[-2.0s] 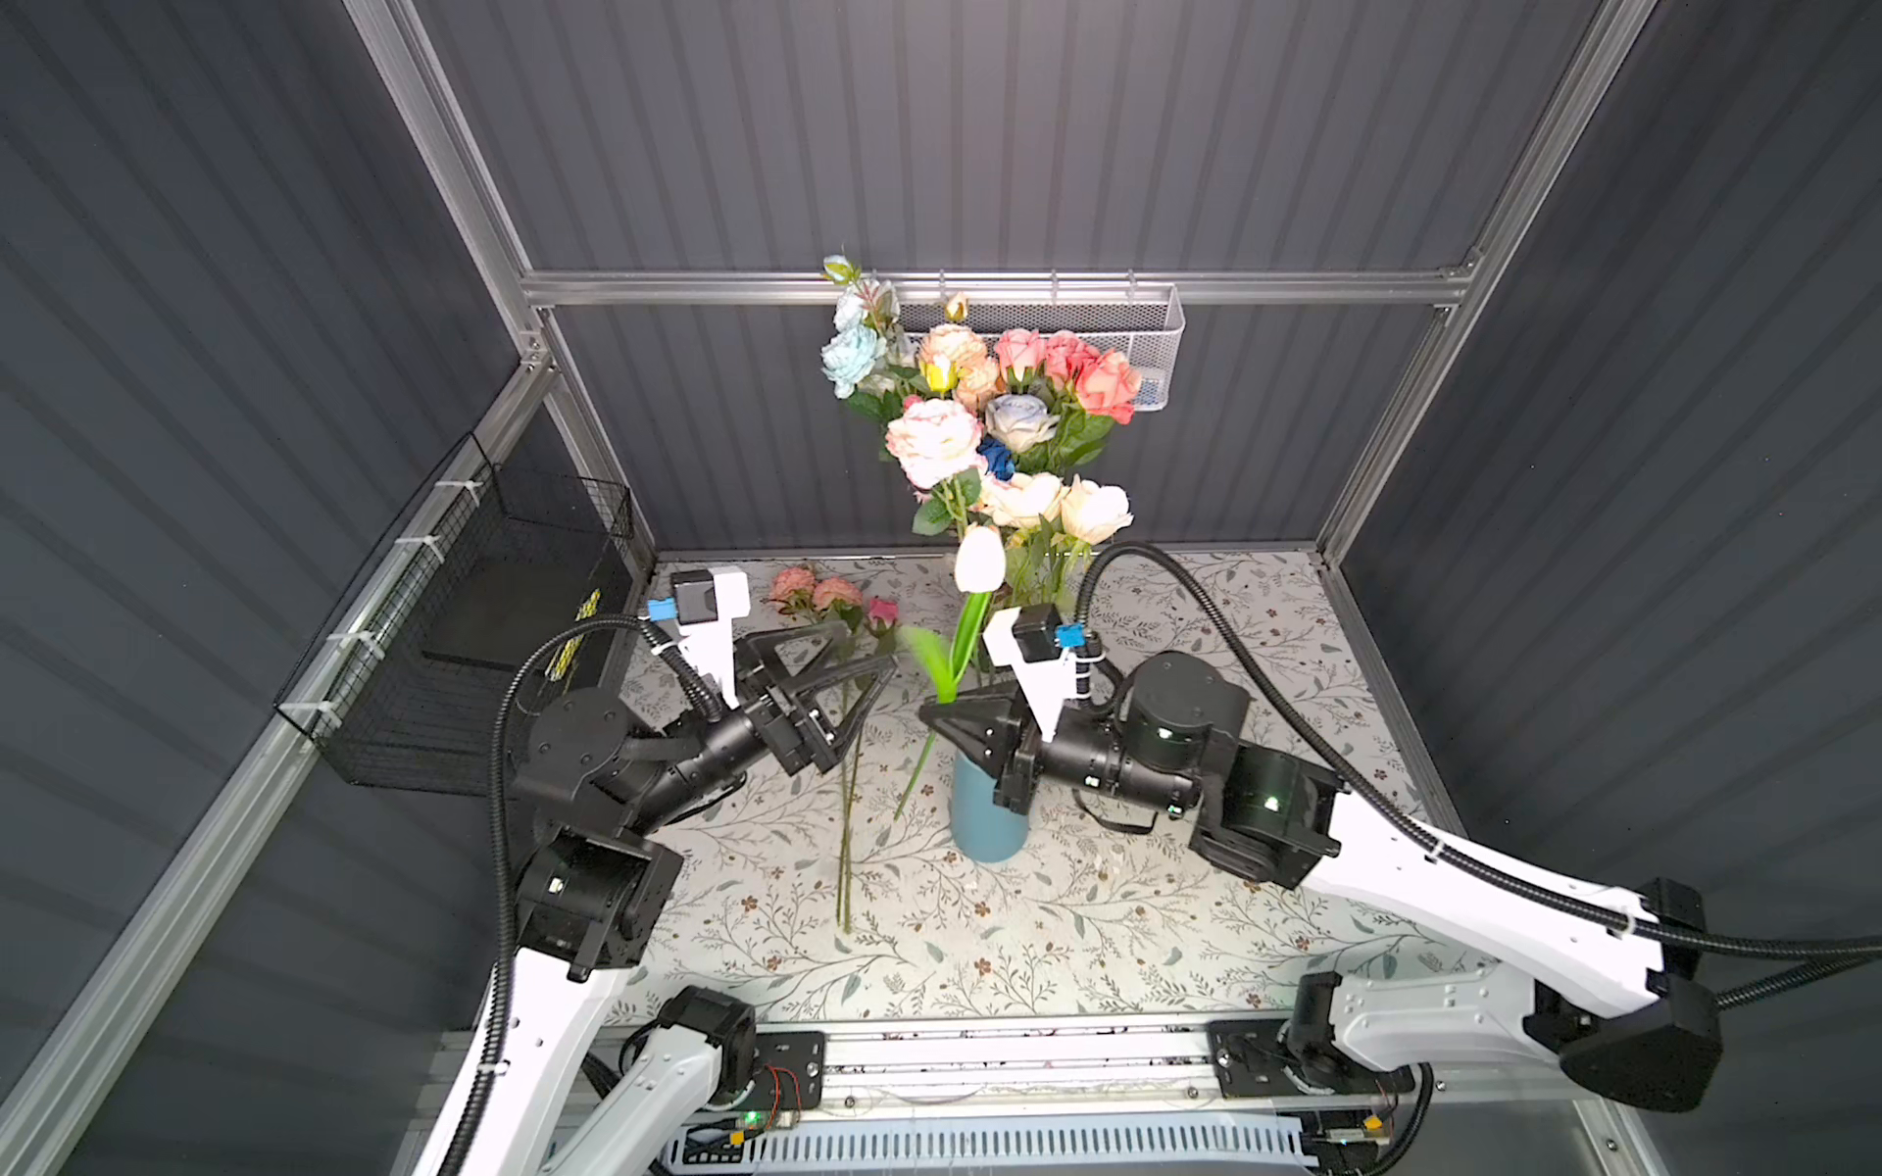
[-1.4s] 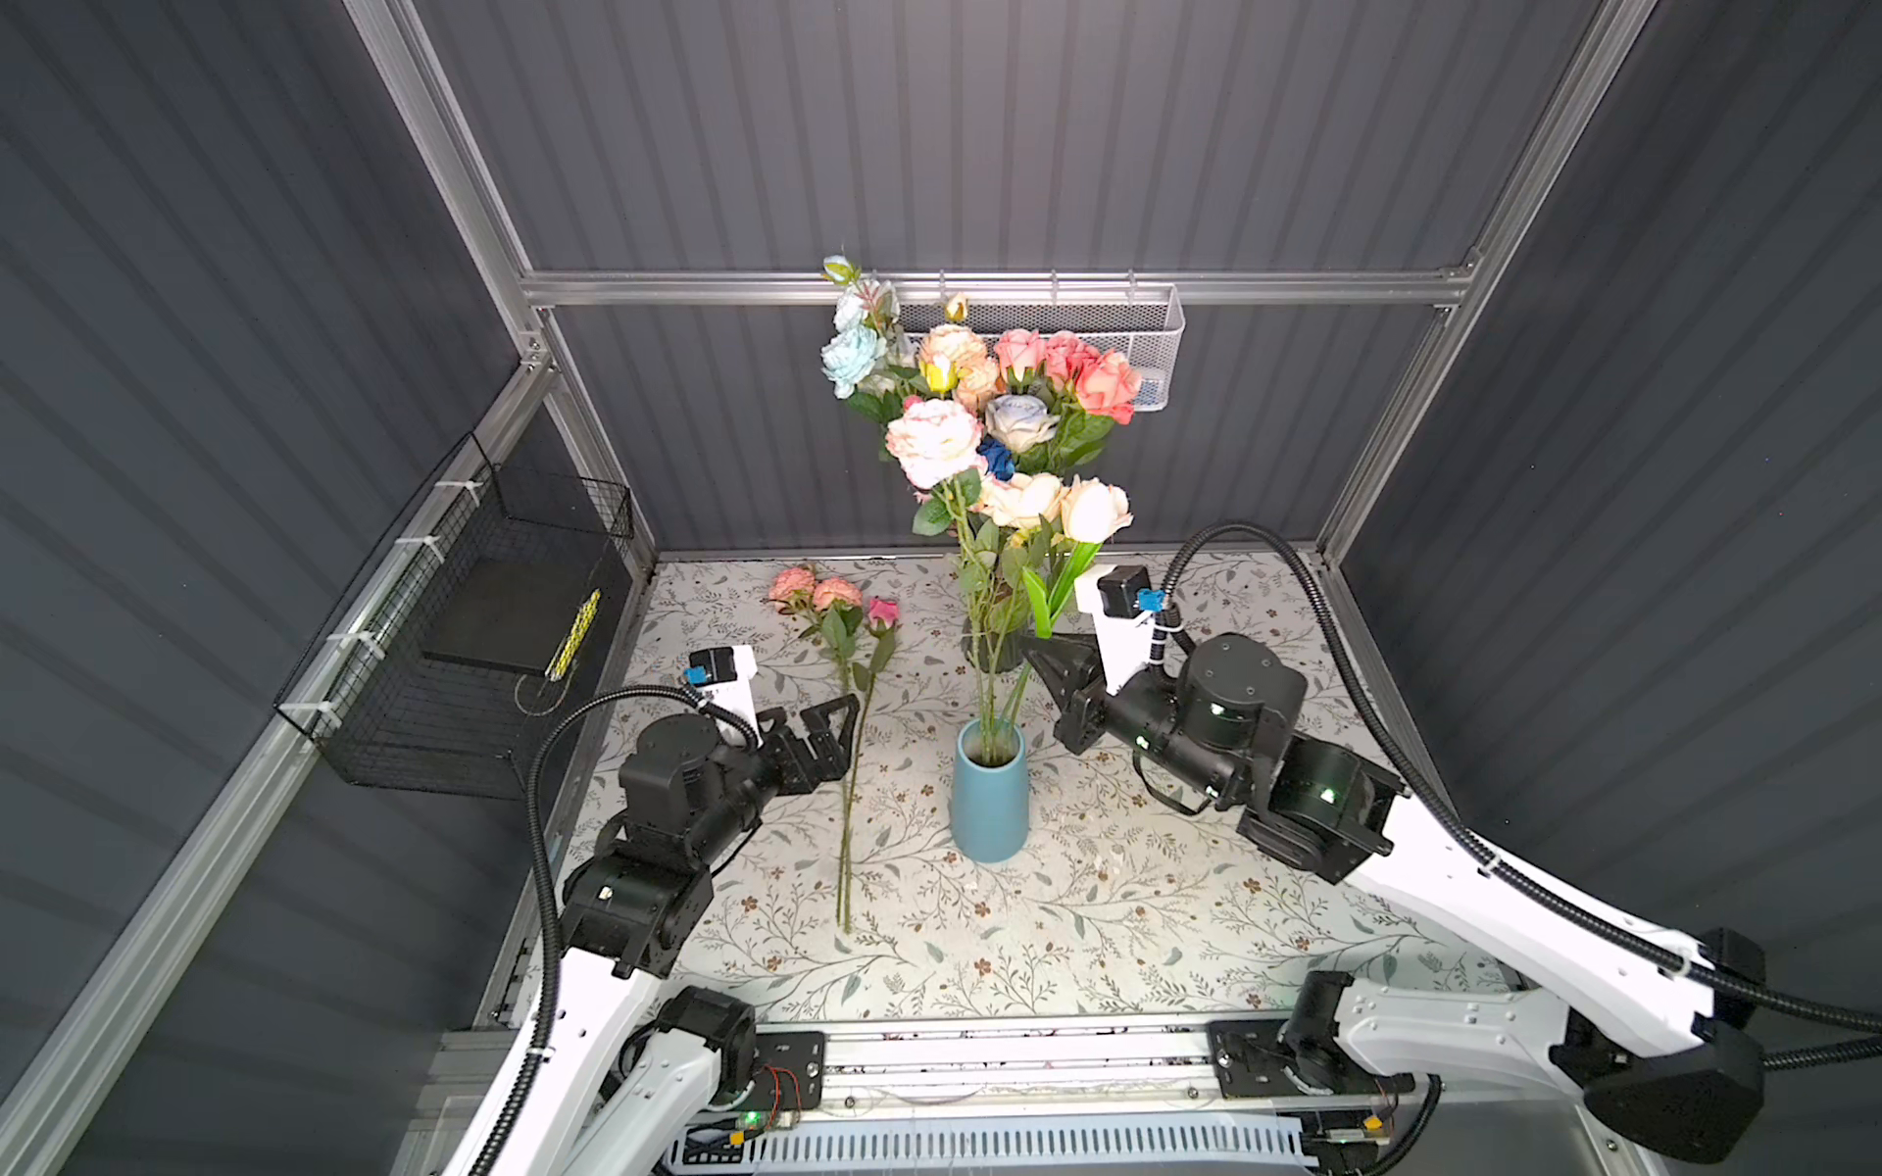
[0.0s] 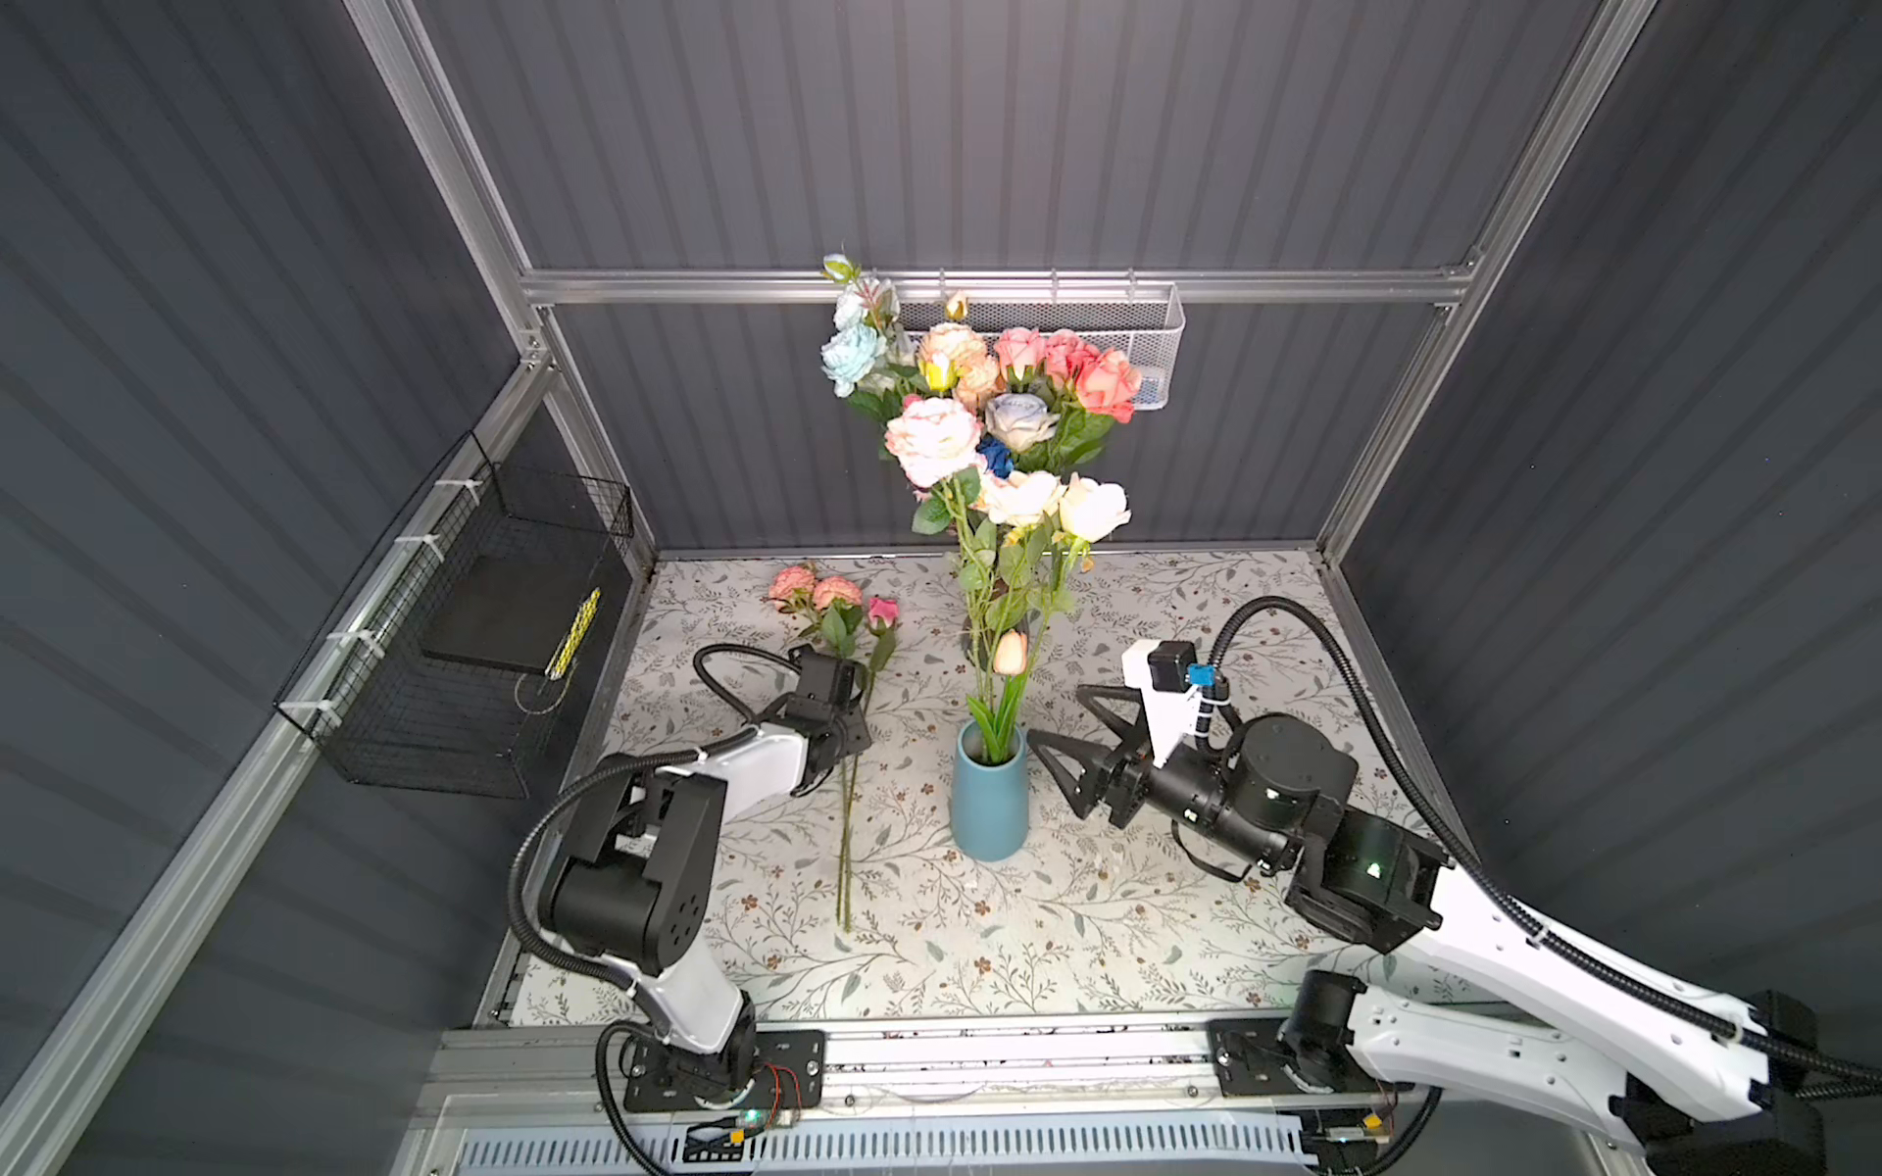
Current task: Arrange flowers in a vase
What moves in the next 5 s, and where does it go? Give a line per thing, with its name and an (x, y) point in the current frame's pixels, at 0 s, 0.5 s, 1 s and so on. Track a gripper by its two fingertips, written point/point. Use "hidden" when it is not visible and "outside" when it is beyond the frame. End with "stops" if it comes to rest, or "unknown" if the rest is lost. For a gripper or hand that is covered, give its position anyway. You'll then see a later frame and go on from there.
peach peony stem with two blooms and a bud: (838, 714) (823, 711) (776, 629) (837, 541) (909, 504) (988, 502) (1067, 500) (1148, 441) (1176, 396) (1123, 438) (988, 564)
robot's left gripper: (824, 734)/(850, 725) (835, 723)/(836, 723) (799, 655)/(801, 654) (806, 625)/(809, 625) (908, 702)/(909, 705) (916, 708)/(917, 711) (871, 646)/(913, 690) (801, 653)/(868, 665) (800, 656)/(868, 665) (804, 659)/(872, 667) (817, 691)/(877, 683)
robot's right gripper: (1025, 731)/(1066, 686) (1039, 733)/(1079, 686) (1039, 733)/(1080, 686) (1011, 731)/(1045, 671) (937, 710)/(951, 638) (926, 656)/(927, 644) (1012, 638)/(1013, 636) (1086, 582)/(1087, 579) (1087, 553)/(1089, 550) (1061, 567)/(1063, 565) (967, 670)/(995, 640)

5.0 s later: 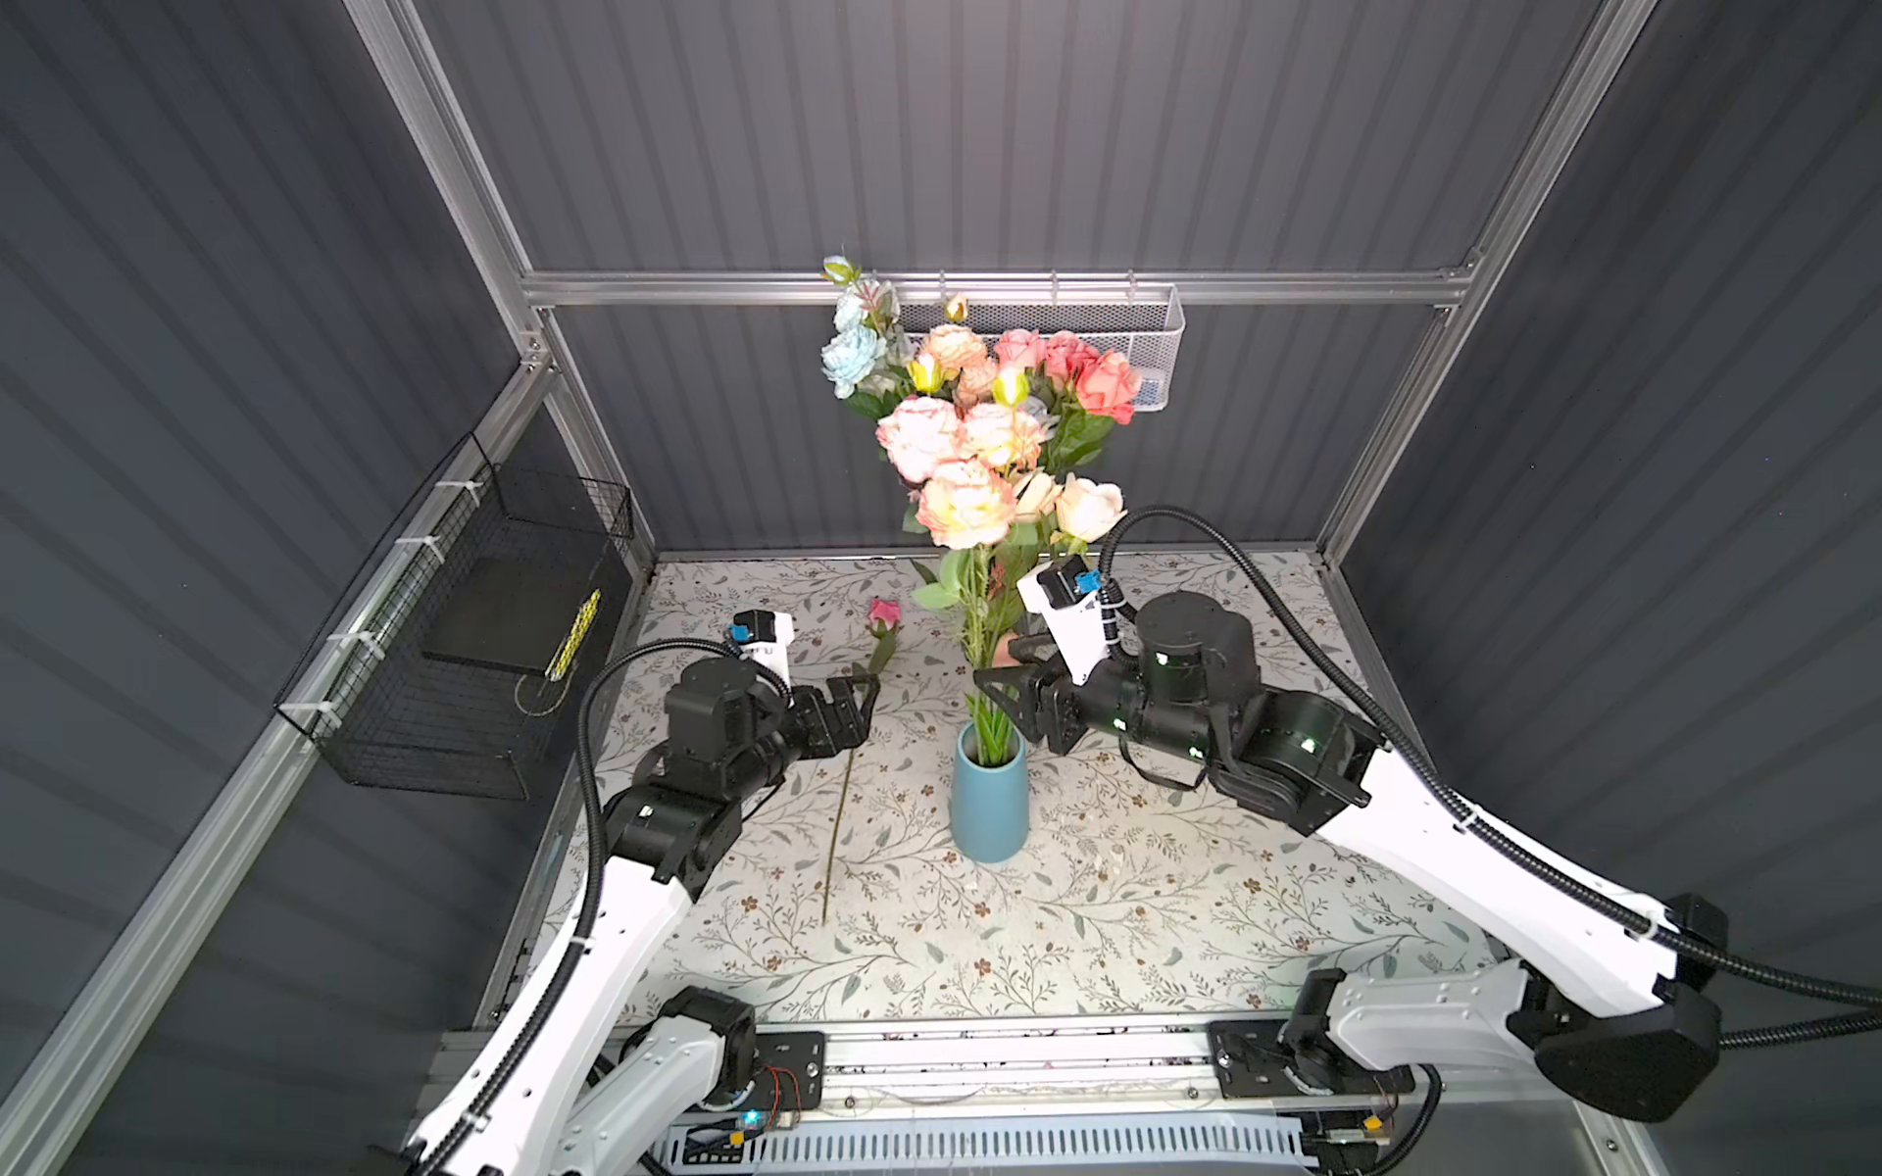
long-stemmed bright pink rose: (853, 744) (853, 744) (853, 744) (850, 741) (847, 753) (826, 688) (853, 663) (923, 641) (1009, 612) (1107, 568) (1024, 579)
robot's left gripper: (817, 691)/(877, 683) (830, 743)/(883, 728) (836, 722)/(869, 717) (853, 699)/(862, 699) (836, 708)/(838, 707) (800, 643)/(803, 643) (862, 666)/(864, 667) (904, 672)/(904, 674) (878, 629)/(909, 697) (799, 670)/(867, 679) (805, 693)/(873, 695)
robot's right gripper: (967, 669)/(995, 640) (1037, 686)/(1074, 638) (1062, 696)/(1098, 647) (1088, 694)/(1123, 643) (1107, 695)/(1142, 642) (1078, 723)/(1105, 658) (934, 779)/(944, 708) (876, 809)/(872, 758) (921, 744)/(921, 742) (1041, 645)/(1042, 643) (992, 645)/(994, 643)

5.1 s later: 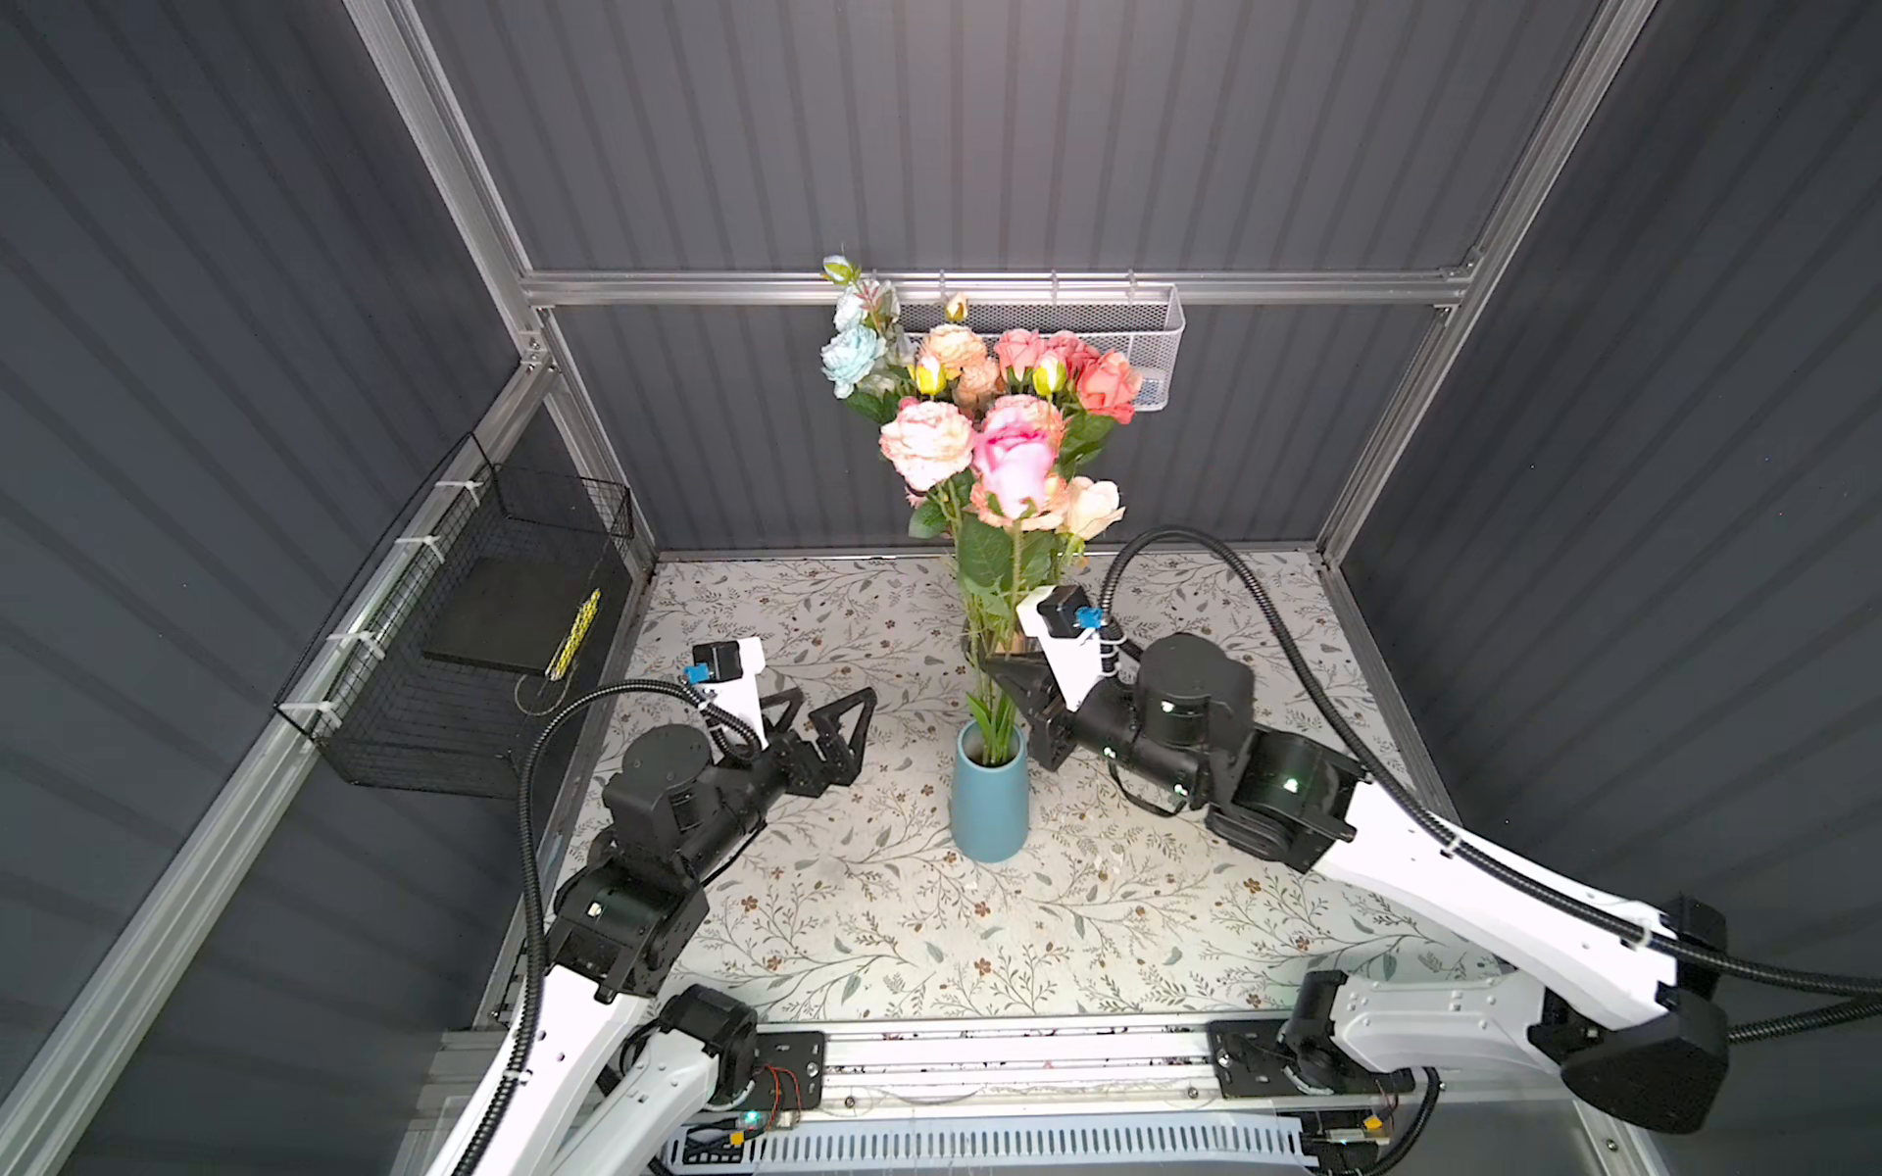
long-stemmed bright pink rose: (1009, 582) (951, 629) (932, 644) stops
robot's left gripper: (805, 693)/(874, 695) (810, 696)/(878, 696) (750, 701)/(827, 673) (704, 691)/(775, 673) (711, 692)/(780, 683) (713, 740)/(783, 729) (713, 724)/(782, 713) stops
robot's right gripper: (979, 657)/(981, 655) (984, 736)/(1038, 679) (1092, 681)/(1167, 665) (1142, 667)/(1216, 673) (1150, 662)/(1222, 670) (1176, 649)/(1249, 658) (1221, 671)/(1296, 678) (1235, 669)/(1307, 677) (1236, 685)/(1305, 696) stops

